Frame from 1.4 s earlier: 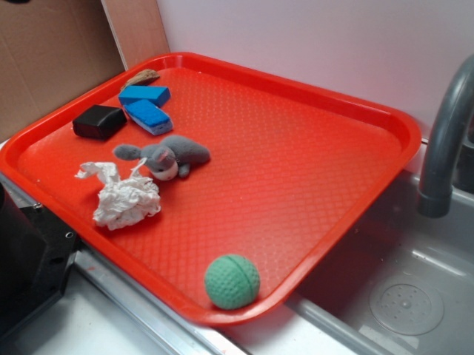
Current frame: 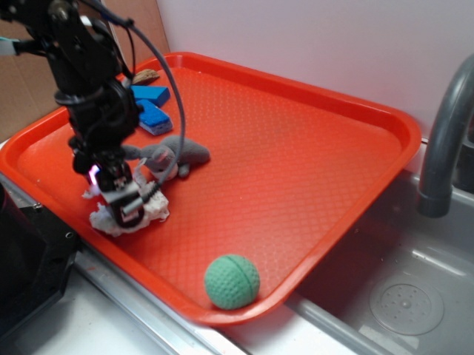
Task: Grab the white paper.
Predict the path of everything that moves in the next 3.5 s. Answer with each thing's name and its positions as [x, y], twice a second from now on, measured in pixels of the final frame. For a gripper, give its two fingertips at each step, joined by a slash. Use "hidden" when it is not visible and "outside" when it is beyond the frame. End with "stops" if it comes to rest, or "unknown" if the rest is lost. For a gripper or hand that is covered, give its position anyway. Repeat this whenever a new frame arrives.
crumpled white paper: [127, 204] [127, 202] [126, 182] [126, 196] [128, 209] [124, 208] [105, 182] [54, 77]
gray plush animal: [167, 156] [167, 156] [167, 156] [169, 157] [170, 155] [170, 154] [162, 158] [121, 86]
robot's right gripper: [111, 187]/[134, 214] [116, 191]/[128, 207] [104, 145]/[109, 153] [116, 162]/[128, 183] [134, 196]/[154, 228] [133, 205]/[151, 229] [121, 197]/[130, 210] [68, 88]/[77, 94]

